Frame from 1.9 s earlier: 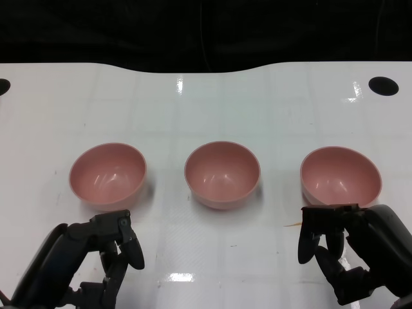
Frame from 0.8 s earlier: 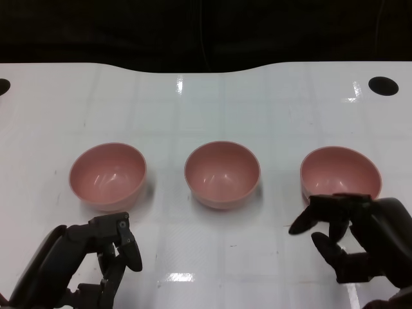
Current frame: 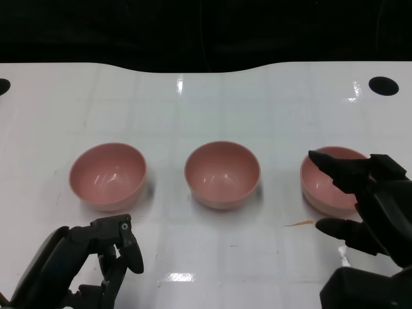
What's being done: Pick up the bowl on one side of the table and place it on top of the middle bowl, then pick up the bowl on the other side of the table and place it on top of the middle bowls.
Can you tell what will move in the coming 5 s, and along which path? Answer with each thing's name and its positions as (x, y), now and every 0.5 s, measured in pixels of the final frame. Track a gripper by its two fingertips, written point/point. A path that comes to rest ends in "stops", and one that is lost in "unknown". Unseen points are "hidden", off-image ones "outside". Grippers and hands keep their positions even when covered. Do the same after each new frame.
pink bowl: (341, 181) (341, 181) (341, 181) (336, 170) (329, 153) (315, 136) (265, 127) (223, 149) (226, 159) (224, 168) (220, 174)
left gripper: (123, 257)/(140, 273) (123, 256)/(141, 272) (124, 256)/(141, 272) (124, 255)/(141, 271) (124, 254)/(141, 270) (124, 254)/(140, 268) (127, 257)/(145, 274) (131, 263)/(147, 281) (133, 264)/(150, 282) stops
right gripper: (315, 225)/(308, 152) (319, 226)/(311, 157) (319, 227)/(311, 169) (314, 216)/(308, 171) (307, 196)/(305, 163) (294, 179)/(295, 156) (250, 174)/(249, 150) (218, 194)/(213, 168) (223, 201)/(215, 176) (219, 206)/(205, 173) (209, 211)/(186, 163)

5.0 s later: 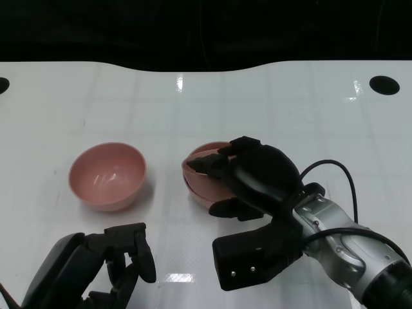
pink bowl: (107, 177) (107, 177) (107, 177) (107, 177) (107, 177) (107, 177) (107, 177) (107, 177) (107, 177) (107, 181) (102, 169)
left gripper: (135, 264)/(153, 282) (135, 264)/(152, 282) (135, 263)/(151, 282) (134, 263)/(151, 282) (133, 261)/(149, 270) (137, 261)/(151, 224) (136, 246)/(147, 184) (130, 228)/(140, 165) (126, 223)/(133, 169) (126, 221)/(132, 188) (124, 203)/(129, 180)
right gripper: (209, 211)/(186, 163) (211, 221)/(189, 165) (213, 231)/(192, 167) (224, 229)/(204, 164) (263, 230)/(243, 199) (303, 235)/(284, 239) (320, 239)/(305, 256) (320, 242)/(308, 258) (318, 244)/(305, 259) stops

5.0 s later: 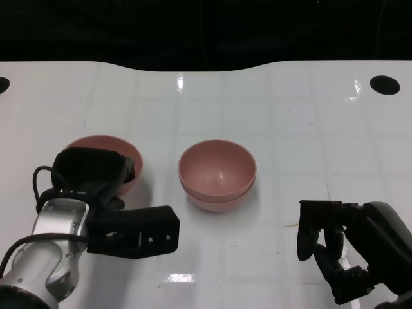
pink bowl: (102, 169) (111, 148) (147, 114) (181, 121) (206, 132) (211, 152) (213, 166) stops
left gripper: (124, 203)/(129, 180) (134, 183)/(139, 158) (167, 158)/(173, 134) (197, 167)/(200, 143) (217, 177)/(220, 156) (222, 190)/(226, 171) (224, 199)/(234, 162) (226, 208)/(242, 139) (213, 208)/(226, 130) (170, 208)/(185, 157) (144, 224)/(162, 200)
right gripper: (315, 245)/(302, 260) (315, 245)/(302, 260) (314, 246)/(301, 261) (312, 247)/(299, 262) (310, 247)/(297, 262) (309, 247)/(295, 262) (307, 246)/(293, 262) (306, 246)/(293, 261) (307, 246)/(294, 261) (306, 252)/(293, 267) (307, 251)/(293, 266)

